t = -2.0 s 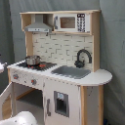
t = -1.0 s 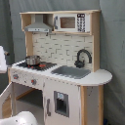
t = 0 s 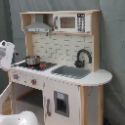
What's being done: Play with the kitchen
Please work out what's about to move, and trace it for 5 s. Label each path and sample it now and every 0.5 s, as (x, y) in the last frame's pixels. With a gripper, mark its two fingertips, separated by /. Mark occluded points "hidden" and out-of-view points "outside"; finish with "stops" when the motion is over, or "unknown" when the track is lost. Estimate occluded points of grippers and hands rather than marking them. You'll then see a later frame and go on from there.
gripper: (18, 55)/(16, 65) (18, 56)/(15, 65) (19, 56)/(15, 65) (21, 55)/(16, 64) (24, 55)/(18, 63) (25, 55)/(19, 62) (27, 55)/(20, 61) (30, 56)/(23, 62) (32, 58)/(25, 63) (31, 58)/(24, 63) (33, 58)/(26, 62)

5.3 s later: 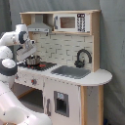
small steel pot: (33, 60) (33, 60) (34, 60) (32, 60) (30, 60) (28, 61) (28, 62) (28, 63) (31, 64) (32, 65) (34, 67)
gripper: (32, 59)/(26, 64) (32, 60)/(27, 64) (30, 62)/(30, 62) (29, 62)/(29, 62) (26, 61)/(26, 61) (24, 62)/(24, 62) (21, 63)/(21, 63) (23, 63)/(23, 63) (25, 64)/(25, 64) (27, 66)/(27, 66) (28, 68)/(28, 68)

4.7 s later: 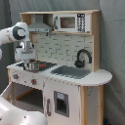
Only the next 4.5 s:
small steel pot: (33, 66) (34, 67) (36, 68) (38, 69) (41, 67) (47, 65) (56, 66) (63, 67) (67, 68) (71, 70)
gripper: (27, 66)/(27, 66) (29, 69)/(29, 69) (31, 71)/(31, 71) (32, 71)/(32, 71) (35, 71)/(35, 71) (42, 68)/(42, 68) (52, 68)/(52, 68) (60, 71)/(60, 71) (65, 74)/(65, 74) (66, 73)/(66, 73)

